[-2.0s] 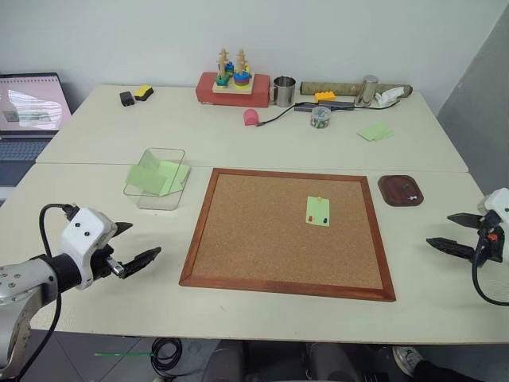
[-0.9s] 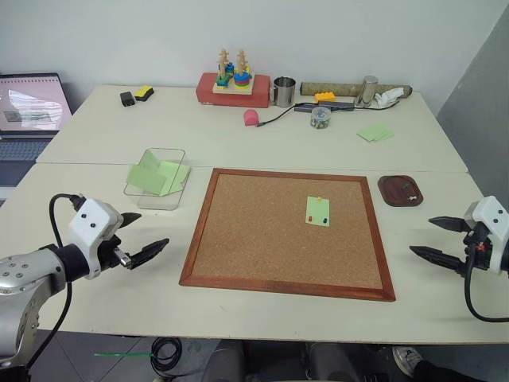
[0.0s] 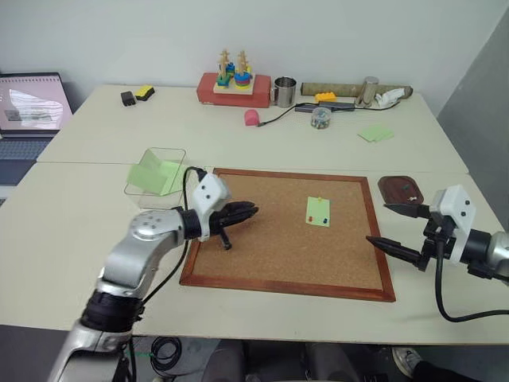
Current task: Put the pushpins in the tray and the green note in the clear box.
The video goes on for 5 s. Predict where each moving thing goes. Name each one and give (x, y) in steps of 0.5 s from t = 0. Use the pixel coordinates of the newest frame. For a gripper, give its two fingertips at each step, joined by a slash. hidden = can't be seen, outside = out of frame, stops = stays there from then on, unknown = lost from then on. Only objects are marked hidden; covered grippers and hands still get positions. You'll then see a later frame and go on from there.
yellow pushpin: (319, 199) (319, 199) (319, 199) (319, 199) hidden hidden hidden hidden hidden hidden (399, 198)
left gripper: (258, 209)/(254, 205) (273, 216)/(270, 213) (279, 218)/(277, 215) stops
right gripper: (366, 237)/(383, 205) (335, 218)/(354, 191) (316, 204)/(336, 184) (313, 202)/(326, 189) (316, 198)/(318, 196) (311, 190)/(313, 188) (340, 177)/(343, 175) (364, 174)/(367, 170) (388, 171)/(390, 165) (364, 187)/(380, 178) (324, 223)/(333, 212)

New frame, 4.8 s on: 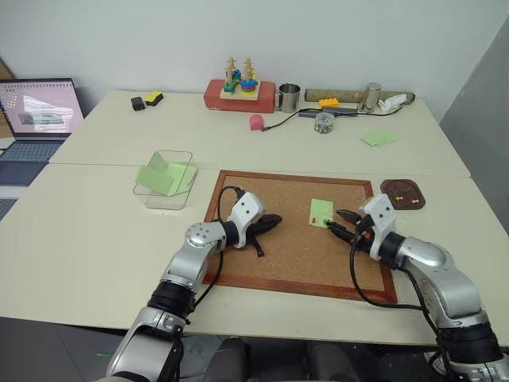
blue pushpin: (328, 222) (328, 222) hidden hidden hidden hidden hidden hidden (399, 192) stops
right gripper: (326, 223)/(336, 211) (321, 223)/(328, 215) (321, 218)/(326, 213) (322, 214)/(325, 210) (334, 206)/(336, 203) (361, 199)/(364, 196) (388, 192)/(391, 189) (362, 195)/(382, 184) (323, 213)/(343, 197) (309, 220)/(321, 208) (311, 218)/(313, 216)

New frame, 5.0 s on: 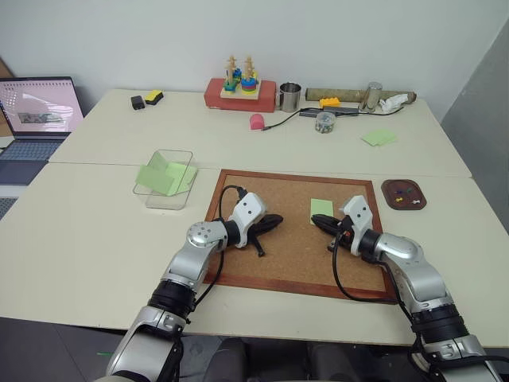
green note: (321, 213) (321, 202) (321, 191) (312, 188) (302, 186) (297, 184) (292, 182) (289, 181) (288, 180) (286, 179) (239, 161)
left gripper: (283, 219)/(281, 216) (284, 219)/(282, 216) (280, 210)/(274, 205) (287, 199)/(283, 196) (294, 188)/(292, 186) (294, 184)/(292, 182) (290, 182)/(288, 180) (288, 180)/(286, 178) (287, 179)/(286, 177) (286, 178)/(284, 175) (238, 160)/(236, 158)
right gripper: (311, 218)/(313, 216) (310, 209)/(313, 207) (309, 203)/(311, 199) (300, 204)/(302, 201) (291, 206)/(292, 203) (317, 199)/(319, 194) (363, 188)/(368, 181) (394, 186)/(398, 181) (396, 193)/(401, 189) (393, 193)/(406, 184) (347, 186)/(364, 161)

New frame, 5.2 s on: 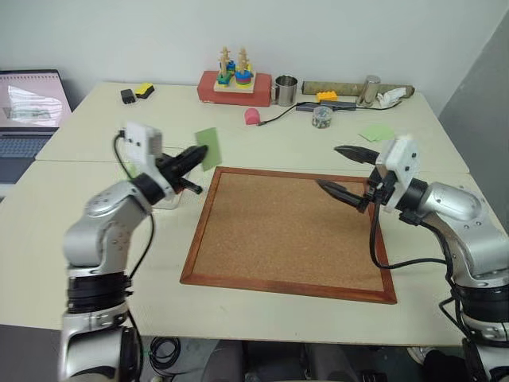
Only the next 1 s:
green note: (208, 149) (149, 168) (153, 177)
left gripper: (208, 149)/(205, 146) (146, 163)/(144, 162) (154, 166)/(125, 159)
right gripper: (317, 181)/(334, 148) (289, 194)/(301, 162) (288, 196)/(301, 164)

